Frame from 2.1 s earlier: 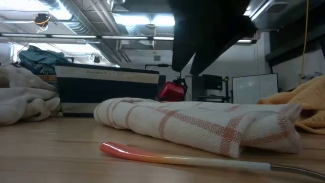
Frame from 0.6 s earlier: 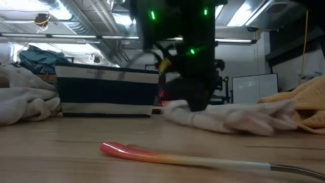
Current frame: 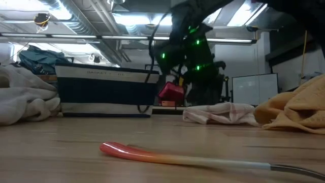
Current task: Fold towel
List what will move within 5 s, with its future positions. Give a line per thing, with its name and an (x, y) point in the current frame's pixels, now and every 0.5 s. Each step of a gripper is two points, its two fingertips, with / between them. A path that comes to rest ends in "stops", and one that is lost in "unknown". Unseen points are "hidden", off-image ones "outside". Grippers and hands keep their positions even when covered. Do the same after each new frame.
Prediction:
white towel with red stripes: (221, 114) (221, 114) (226, 114) (232, 113) (237, 113) stops
cream towel with label: (21, 97) (21, 97) (21, 97) (21, 97) (21, 97) (21, 97) (21, 97) (21, 97) (21, 97) (25, 98) (33, 100)
robot's left gripper: outside outside outside outside outside (43, 8)/outside outside outside outside outside outside
robot's right gripper: (216, 109)/(220, 100) (210, 92)/(217, 89) (194, 113)/(204, 109) (210, 122)/(216, 115) (218, 109)/(223, 102) (200, 73)/(206, 73) (150, 21)/(161, 36) outside/(146, 16) stops

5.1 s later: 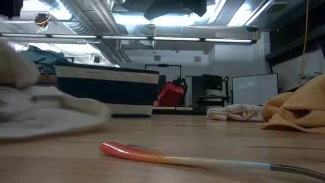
cream towel with label: (35, 101) (48, 91) (47, 89) (47, 86) (47, 86) (47, 86) (47, 86) (47, 86) (47, 86) (65, 88) (115, 86)
robot's right gripper: outside/(146, 16) outside/(134, 4) outside outside outside outside outside outside outside outside outside

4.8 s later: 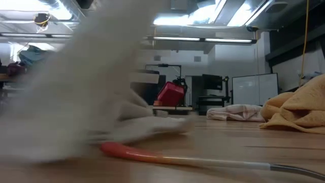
cream towel with label: (91, 91) (150, 79) (183, 71) (178, 71) (174, 71) (179, 70) (181, 71) (176, 73) (171, 75) (167, 74) (170, 66)
robot's left gripper: outside outside outside outside (156, 46)/(158, 31) (172, 44)/(176, 32) (165, 67)/(169, 59) (171, 53)/(175, 44) (169, 31)/(169, 30) outside outside

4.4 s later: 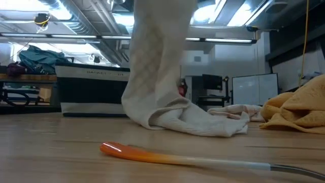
cream towel with label: (167, 76) (169, 67) (172, 59) (141, 57) (152, 60) (148, 57) (285, 48) (192, 82) (132, 87) (131, 87) (124, 79)

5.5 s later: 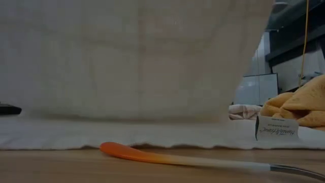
cream towel with label: (132, 77) (162, 81) (162, 84) (154, 96) (154, 115) (162, 126) (165, 130) (165, 130) (164, 131) (160, 130) (123, 125)
orange-tipped eyeglasses arm: (206, 162) (185, 172) stops
robot's right gripper: outside outside outside (256, 53)/(256, 53) (247, 81)/(246, 80) (244, 92)/(243, 88) (232, 89)/(232, 81) (245, 75)/(249, 85) (262, 86)/(265, 94) (258, 138)/(262, 134) (206, 123)/(216, 119)

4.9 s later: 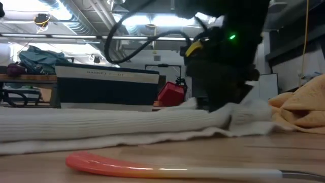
cream towel with label: (127, 125) (109, 124) (109, 124) (109, 124) (109, 124) (109, 124) (109, 124) (96, 126) (89, 127) stops
robot's left gripper: outside outside outside (16, 50)/(16, 50) (9, 79)/(9, 79) (3, 108)/(3, 108) outside (15, 131)/(14, 131) (44, 37)/(44, 37) outside outside
robot's right gripper: (212, 126)/(222, 121) (198, 122)/(209, 118) (171, 87)/(181, 88) (162, 45)/(172, 51) (163, 74)/(175, 78) (166, 99)/(178, 99) (189, 119)/(199, 116) (184, 117)/(194, 113) (139, 67)/(154, 73) outside/(98, 3) outside/(68, 11)

